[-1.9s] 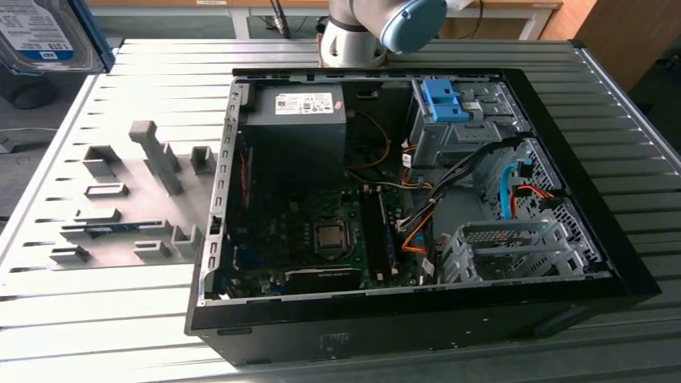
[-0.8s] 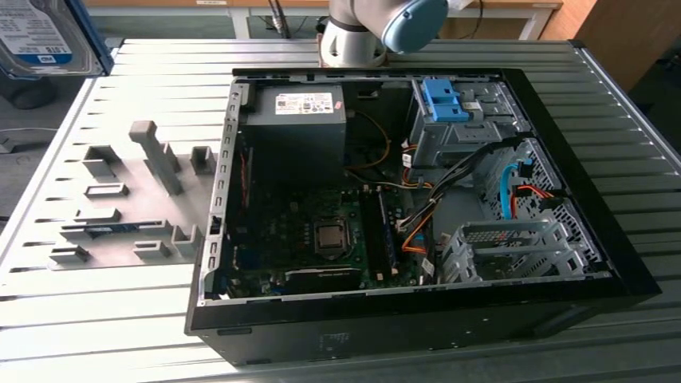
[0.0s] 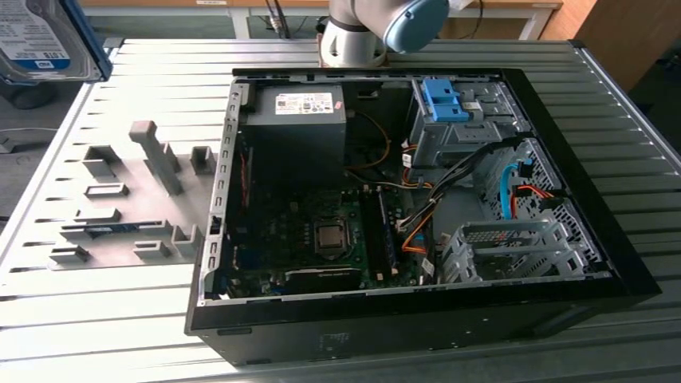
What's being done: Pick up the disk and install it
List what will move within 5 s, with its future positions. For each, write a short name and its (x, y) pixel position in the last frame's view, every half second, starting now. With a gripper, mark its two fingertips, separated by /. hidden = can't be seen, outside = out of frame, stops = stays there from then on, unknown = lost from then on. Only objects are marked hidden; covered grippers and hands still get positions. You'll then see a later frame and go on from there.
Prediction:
hard disk in blue caddy: (29, 19) (39, 19) (50, 19) (63, 19) (72, 19) (86, 18) (98, 18) (109, 18) (119, 18) (128, 18) (131, 18)

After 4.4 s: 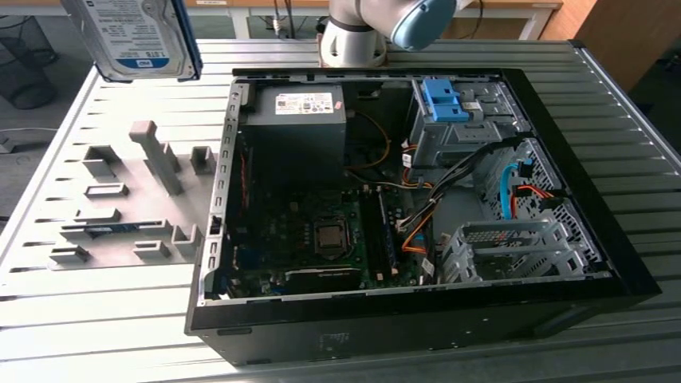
hard disk in blue caddy: (128, 18) (131, 18) (135, 18) (143, 18) (151, 18) (159, 17) (167, 17) (171, 17) (173, 17) (173, 20) (173, 24)

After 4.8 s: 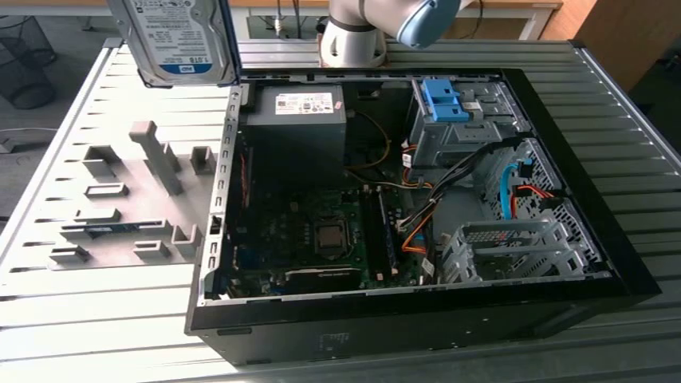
hard disk in blue caddy: (172, 22) (174, 26) (176, 29) (181, 32) (196, 32) (212, 31) (229, 31) (246, 30) (262, 29) (278, 28) (293, 28)

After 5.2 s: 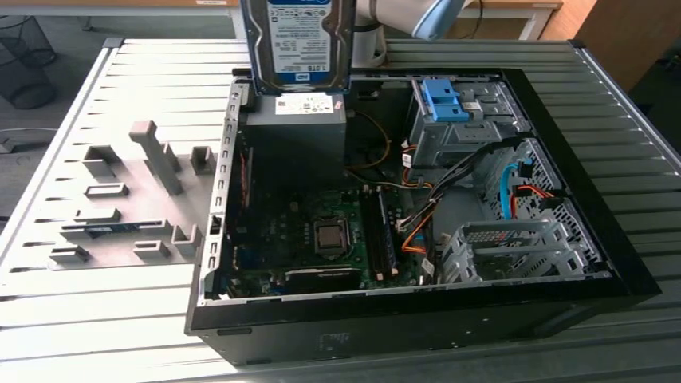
hard disk in blue caddy: (299, 28) (313, 28) (326, 28) (337, 28) (348, 28) (354, 28) (355, 29) (356, 33) (358, 37) (362, 37) (369, 37)
gripper: outside outside outside outside outside outside outside/(324, 0) outside/(324, 5) outside/(325, 9) outside/(327, 10) outside/(338, 10)

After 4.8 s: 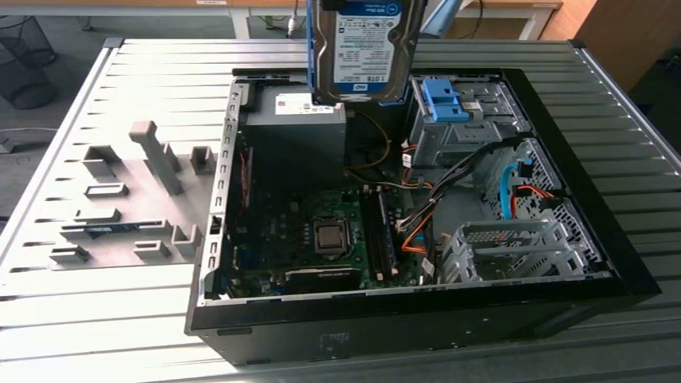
hard disk in blue caddy: (365, 37) (374, 38) (383, 38) (392, 38) (399, 40) (401, 45) (402, 48) (403, 48) (403, 48) (404, 49) (405, 53)
gripper: outside/(333, 10) outside/(349, 10) outside/(364, 10) outside/(369, 10) outside/(370, 14) (368, 4)/(371, 19) (369, 7)/(372, 23) stops

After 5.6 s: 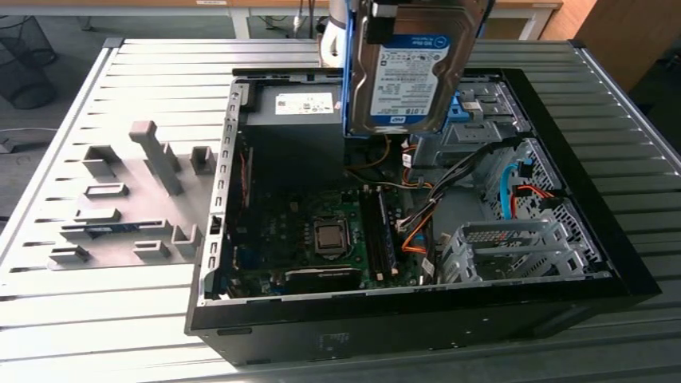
hard disk in blue caddy: (411, 67) (416, 84) (421, 96) (426, 106) (428, 113) (430, 119) (432, 125) (437, 130) (457, 132) (467, 132) (473, 133)
gripper: (373, 24)/(377, 42) (376, 38)/(381, 57) (380, 53)/(385, 73) (382, 62)/(387, 83) (383, 62)/(387, 83) (384, 67)/(389, 88) (387, 79)/(393, 102) (391, 85)/(397, 109) (411, 86)/(418, 110) (430, 87)/(438, 110) (431, 88)/(440, 112)

